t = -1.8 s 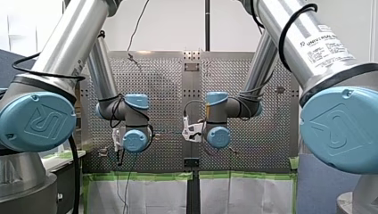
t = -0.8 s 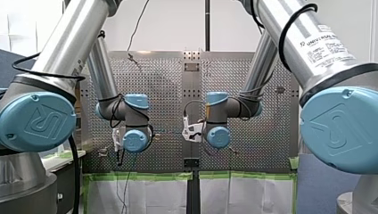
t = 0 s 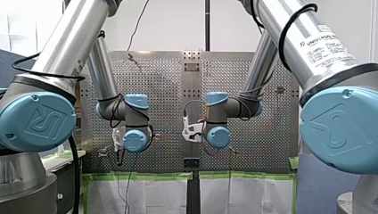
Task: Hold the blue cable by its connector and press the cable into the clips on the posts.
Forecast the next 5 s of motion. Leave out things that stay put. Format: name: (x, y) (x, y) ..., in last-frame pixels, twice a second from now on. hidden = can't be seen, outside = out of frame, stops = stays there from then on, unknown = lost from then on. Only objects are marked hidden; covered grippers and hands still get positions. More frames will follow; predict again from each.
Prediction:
blue cable: (143, 153) (143, 153) (143, 153) (143, 153) (143, 155) (142, 158) (141, 160) (142, 163) (139, 153) (138, 142) (137, 131)
robot's left gripper: (149, 130) (149, 130) (149, 130) (149, 130) (147, 136) (146, 140) (146, 140) (146, 141) (139, 130) (137, 111) (140, 89)
robot's right gripper: (201, 127) (201, 127) (201, 127) (201, 127) (201, 127) (201, 127) (193, 135) (195, 145) (190, 127) (185, 98) (188, 73)

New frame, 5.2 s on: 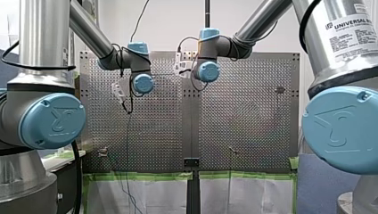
blue cable: (137, 126) (131, 120) (126, 116) (124, 115) (123, 116) (121, 115) (120, 115) (118, 116) stops
robot's left gripper: (138, 80) (129, 64) (121, 51) (121, 61) (121, 61) (121, 56) (116, 58) (115, 60) (117, 63) (117, 59) (116, 58)
robot's right gripper: (190, 71) (185, 71) (180, 58) (179, 56) (175, 55) (173, 52) (173, 52) (173, 53) (175, 54) (177, 56) (180, 57)

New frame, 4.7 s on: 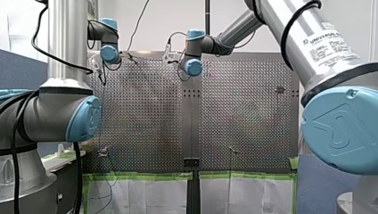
blue cable: (119, 118) (118, 118) (118, 118) (120, 118) (123, 119) (125, 121) stops
robot's left gripper: (116, 58) (117, 60) (118, 61) (119, 61) (117, 66) (119, 67) (119, 68) (123, 58) (126, 56) stops

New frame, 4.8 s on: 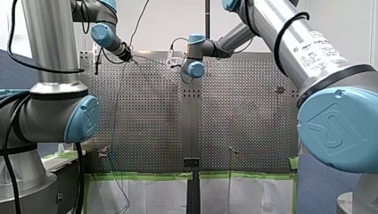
robot's left gripper: (128, 56) (128, 56) (123, 56) (124, 56) (135, 58) (137, 58) (138, 58) (142, 59) (143, 59) (141, 59) (140, 58)

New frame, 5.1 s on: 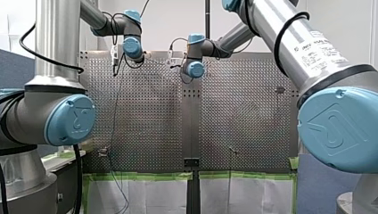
blue cable: (128, 121) (126, 125) (125, 129) (125, 124) (127, 118) (132, 115) (136, 115) (141, 115) (144, 116) (148, 117) (150, 119)
robot's left gripper: (140, 58) (142, 63) (151, 79) (161, 100) (161, 116) (164, 122) (169, 131) (183, 137) (196, 149) (201, 166) (202, 170)
robot's right gripper: (177, 65) (180, 70) (186, 85) (193, 95) (198, 105) (206, 131) (218, 149) (229, 158) (241, 160) (250, 157) (257, 163)

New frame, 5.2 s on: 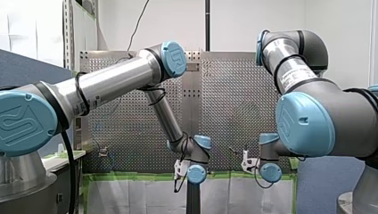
blue cable: (151, 119) (155, 118) (157, 117) stops
robot's left gripper: (203, 167) (208, 163) (215, 156) (218, 156) (218, 153) (218, 155) (217, 151) (214, 150) (213, 150) (209, 149) (209, 150)
robot's right gripper: (261, 163) (265, 157) (269, 155) (275, 153) (277, 151) (278, 150) (278, 148) (277, 145) (275, 145) stops

